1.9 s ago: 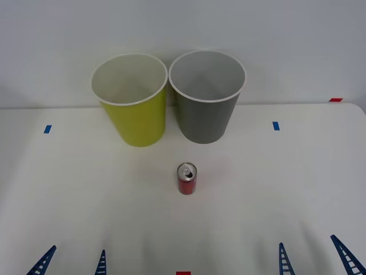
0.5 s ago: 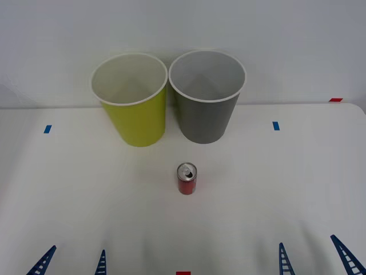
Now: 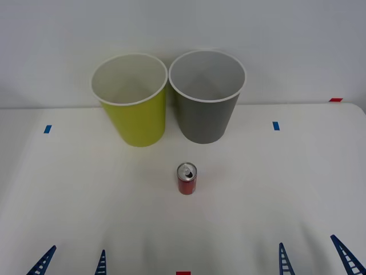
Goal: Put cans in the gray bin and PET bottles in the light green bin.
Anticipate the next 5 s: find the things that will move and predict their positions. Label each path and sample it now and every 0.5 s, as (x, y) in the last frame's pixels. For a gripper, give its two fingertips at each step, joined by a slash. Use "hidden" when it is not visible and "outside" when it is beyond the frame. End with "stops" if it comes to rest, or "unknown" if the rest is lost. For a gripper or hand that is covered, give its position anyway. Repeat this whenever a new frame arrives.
robot's left gripper: (102, 252)/(56, 248) (102, 252)/(56, 248) (102, 252)/(56, 248) (103, 256)/(58, 251) (125, 250)/(86, 226) (146, 243)/(110, 214) (169, 223)/(138, 196) (182, 216)/(153, 188) (194, 203)/(166, 177) (202, 196)/(175, 171) (208, 187)/(180, 163)

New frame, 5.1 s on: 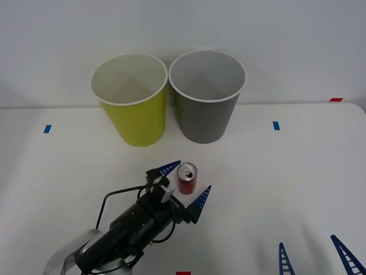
red soda can: (187, 178) (187, 178) (189, 179) (193, 181) (194, 179) (186, 163) (171, 141) (155, 116) (156, 73) (167, 47) (193, 42)
robot's left gripper: (209, 187)/(181, 164) (210, 188)/(183, 165) (214, 184)/(190, 164) (204, 175)/(200, 172) (202, 171)/(201, 170) (196, 157)/(194, 156) (177, 138)/(176, 137) (165, 106)/(163, 106) (167, 64)/(166, 64) (175, 37)/(174, 37) (204, 29)/(202, 29)

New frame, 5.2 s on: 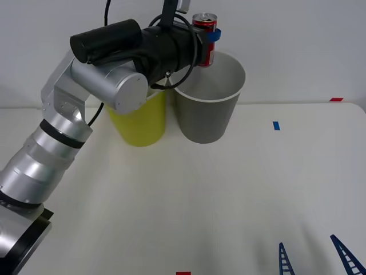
robot's left gripper: (212, 30)/(211, 30) (222, 33)/(220, 32) (235, 37)/(209, 28) (213, 45)/(183, 33) (170, 94)/(140, 79) (138, 136)/(108, 122) (127, 152)/(97, 143) (109, 191)/(79, 184) (95, 218)/(62, 210) (78, 246)/(42, 237) (75, 239)/(38, 232)

